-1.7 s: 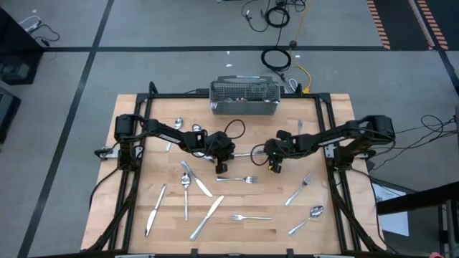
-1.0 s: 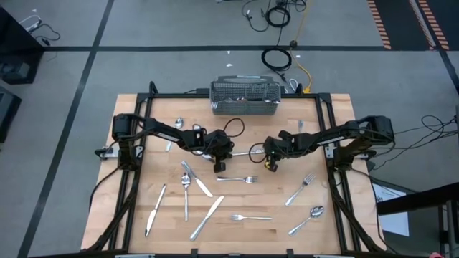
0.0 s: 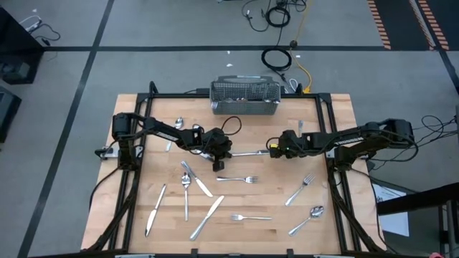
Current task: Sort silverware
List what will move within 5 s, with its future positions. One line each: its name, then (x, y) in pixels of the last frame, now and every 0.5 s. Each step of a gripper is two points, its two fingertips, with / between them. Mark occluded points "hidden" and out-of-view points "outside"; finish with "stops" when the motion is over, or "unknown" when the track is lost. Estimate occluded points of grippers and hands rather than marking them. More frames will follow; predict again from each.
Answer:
robot's left gripper: (228, 158)/(228, 158) (228, 158)/(228, 158) (229, 159)/(229, 159) (229, 159)/(229, 159) (231, 155)/(231, 156) (235, 147)/(235, 149) (233, 151)/(233, 152) (233, 144)/(233, 145) (234, 140)/(234, 141) (233, 146)/(234, 150) (233, 146)/(234, 152)
robot's right gripper: (272, 154)/(281, 154) (273, 151)/(282, 152) (270, 150)/(279, 150) (276, 149)/(276, 149) (275, 149)/(275, 149) (269, 147)/(269, 147) (265, 144)/(265, 144) (260, 140)/(260, 140) stops

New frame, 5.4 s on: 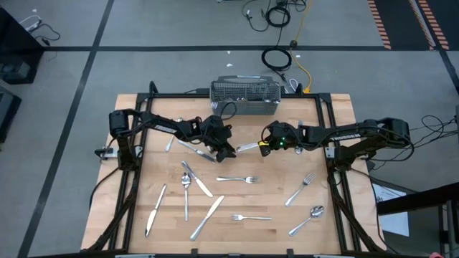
silver table knife: (239, 149) (239, 149) (240, 143) (244, 111) (244, 73) (251, 70) (258, 78) (261, 81) (262, 82) (263, 85) (265, 88)
robot's left gripper: (235, 150)/(236, 156) (236, 154)/(236, 155) (242, 151)/(242, 152) (247, 119)/(247, 119) (250, 71)/(251, 71) (257, 72)/(257, 72) (264, 76)/(265, 77) (264, 77)/(265, 78) (266, 80)/(267, 81) (267, 81)/(271, 84) (260, 78)/(262, 84)
robot's right gripper: (257, 142)/(257, 142) (257, 142)/(257, 142) (260, 130)/(260, 130) (285, 104)/(285, 104) (282, 107)/(282, 107) (284, 105)/(284, 105) (284, 105)/(284, 105) (286, 105)/(286, 105) (290, 103)/(290, 103) (290, 102)/(290, 102) (298, 124)/(299, 124)

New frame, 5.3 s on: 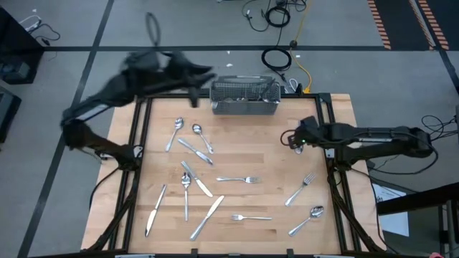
silver spoon: (299, 138) (299, 138) (297, 138) (294, 138) (294, 132) (295, 109) (294, 90) (292, 87) (290, 84) (289, 86) (287, 88)
robot's left gripper: (213, 68)/(216, 74) (182, 85)/(184, 90) (188, 100)/(190, 104) (187, 95)/(189, 99) (185, 92)/(187, 97) (182, 87)/(185, 91) stops
robot's right gripper: (295, 134)/(302, 132) (288, 136)/(297, 135) (287, 138)/(297, 139) (291, 140)/(293, 141) (286, 134)/(287, 134) (297, 105)/(297, 105) (290, 89)/(290, 89) (287, 89)/(287, 89) (293, 95)/(293, 95) (297, 95)/(297, 95) (290, 89)/(290, 89)

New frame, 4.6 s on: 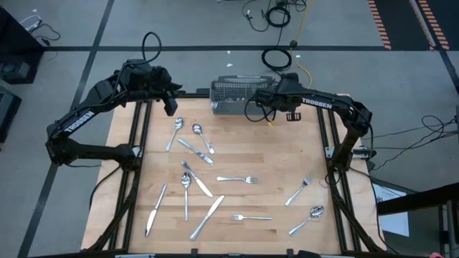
silver spoon: (288, 86) (287, 89) (277, 90) (272, 92) hidden (268, 97) stops
robot's left gripper: (182, 87)/(184, 91) (182, 86)/(185, 90) (182, 85)/(184, 90) (182, 85)/(185, 89) (182, 85)/(185, 89) (190, 86)/(191, 91) (193, 87)/(195, 92) stops
robot's right gripper: (297, 95)/(297, 95) (289, 89)/(289, 89) (283, 91)/(283, 91) (282, 96)/(278, 90) (277, 93)/(283, 80) (295, 145)/(303, 137) (299, 188)/(299, 176) (298, 192)/(300, 181) (282, 197)/(291, 192) (291, 188)/(303, 188) (294, 185)/(305, 186)

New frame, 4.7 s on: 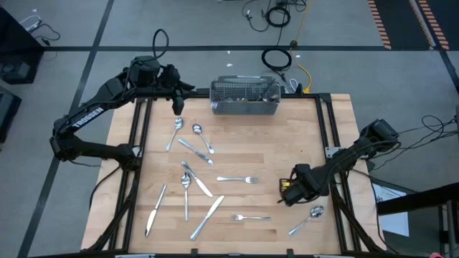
silver fork: hidden hidden (294, 184) (282, 157) (259, 107) (229, 75) (224, 80) (219, 85) (219, 92) (223, 99) (223, 100)
robot's left gripper: (194, 88)/(196, 92) (198, 90)/(200, 94) (199, 90)/(201, 94) (198, 87)/(200, 91) (192, 76)/(194, 81) (186, 75)/(188, 79) (184, 74)/(186, 79) (184, 74)/(186, 79) (184, 74)/(186, 79) (184, 93)/(187, 96) (178, 124)/(182, 125)
robot's right gripper: (293, 188)/(305, 189) (292, 186)/(303, 187) (293, 190)/(297, 190) (284, 163)/(285, 163) (252, 96)/(252, 96) (221, 71)/(221, 71) (209, 75)/(209, 75) (211, 79)/(211, 79) (214, 83)/(217, 80) (228, 65)/(233, 58) (292, 63)/(300, 55)

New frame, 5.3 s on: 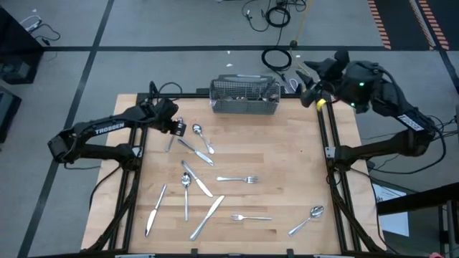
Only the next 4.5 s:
silver spoon: (174, 133) (175, 133) (176, 133) (198, 110) (226, 81) (253, 62) (275, 80) (273, 83) (271, 90) (271, 91)
robot's left gripper: (175, 127)/(179, 129) (173, 133)/(177, 134) (174, 136)/(174, 136) (199, 98)/(199, 98) (208, 54)/(209, 54) (261, 57)/(262, 57) (278, 79)/(279, 79) (276, 81)/(276, 82) (274, 89)/(274, 89) (277, 89)/(281, 91)
robot's right gripper: (296, 70)/(303, 63) (295, 71)/(302, 63) (295, 71)/(302, 63) (308, 72)/(315, 66) (309, 82)/(315, 76) (320, 83)/(325, 78) (329, 83)/(334, 78) (326, 86)/(331, 81) (325, 87)/(329, 82) (323, 90)/(327, 85)

